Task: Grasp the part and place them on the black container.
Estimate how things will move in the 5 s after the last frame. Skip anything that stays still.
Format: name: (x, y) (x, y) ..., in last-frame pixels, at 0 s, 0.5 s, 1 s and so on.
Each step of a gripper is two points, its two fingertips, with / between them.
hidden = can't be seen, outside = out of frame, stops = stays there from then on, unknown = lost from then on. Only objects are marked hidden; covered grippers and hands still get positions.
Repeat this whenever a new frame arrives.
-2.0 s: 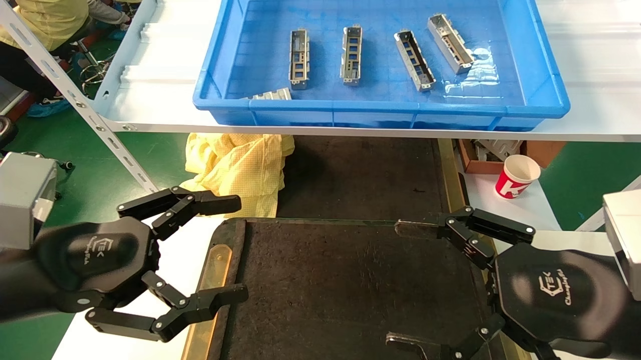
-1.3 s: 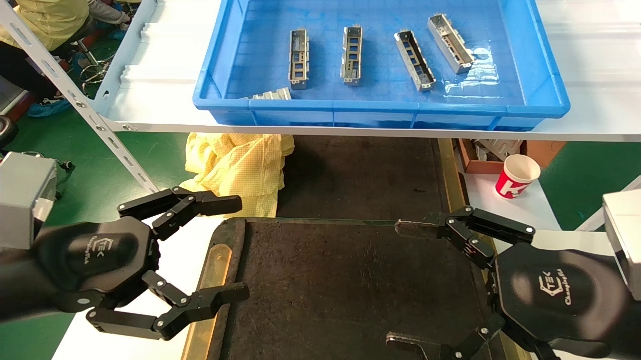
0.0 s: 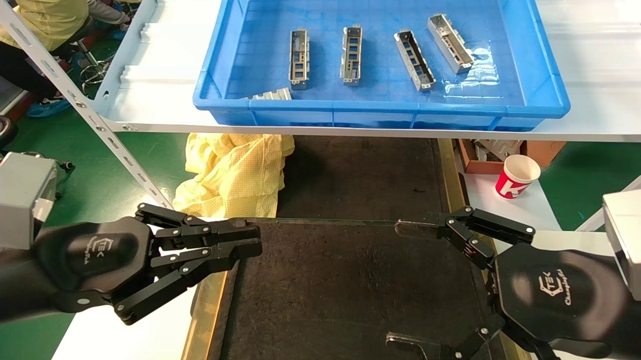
gray metal frame part: (415, 60) (415, 60) (415, 60) (415, 60) (415, 60) (415, 60) (414, 61) (411, 61) (409, 18) (377, 104) (361, 218)
robot's left gripper: (234, 243)/(233, 227) (235, 237)/(234, 233) (235, 236)/(234, 233) (235, 236)/(234, 233) (235, 236)/(234, 233) (235, 236)/(234, 233) (235, 237)/(234, 232) (234, 245)/(233, 225) (228, 262)/(226, 212) (221, 274)/(219, 204) (220, 276)/(218, 203)
robot's right gripper: (405, 318)/(410, 231) (382, 169)/(401, 112) (376, 34)/(406, 11) (395, 29)/(429, 13) (392, 49)/(424, 32) (390, 60)/(421, 45) (387, 59)/(411, 47) (392, 58)/(403, 50) (381, 30)/(388, 24) (375, 103)/(378, 92) (357, 205)/(358, 193)

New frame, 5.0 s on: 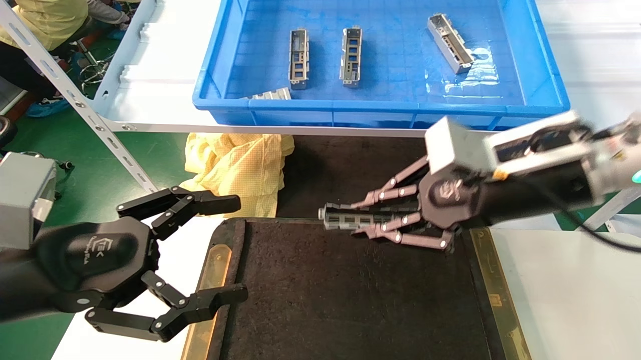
gray metal frame part: (361, 218) (319, 234) (277, 249) (265, 273) (274, 256) stops
robot's right gripper: (357, 205)/(358, 193) (308, 224)/(309, 214) (269, 253)/(271, 243) (257, 274)/(259, 264) (262, 262)/(264, 253) (260, 263)/(262, 254) (263, 265)/(266, 255) (260, 254)/(264, 237) (261, 249)/(271, 216) (262, 254)/(279, 212) (285, 250)/(304, 203)

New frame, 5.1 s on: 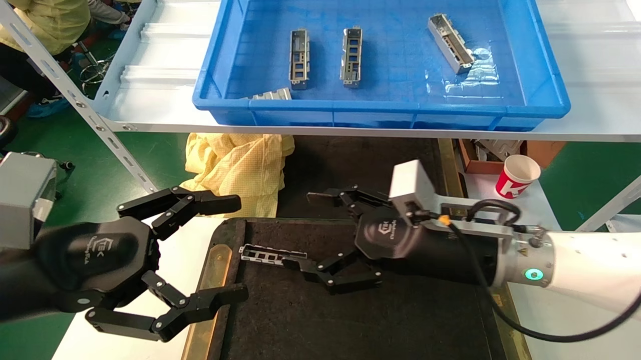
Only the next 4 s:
robot's right gripper: (293, 250)/(312, 202) (341, 265)/(356, 204) (398, 315)/(404, 231) (410, 330)/(413, 240) (406, 325)/(410, 237) stops

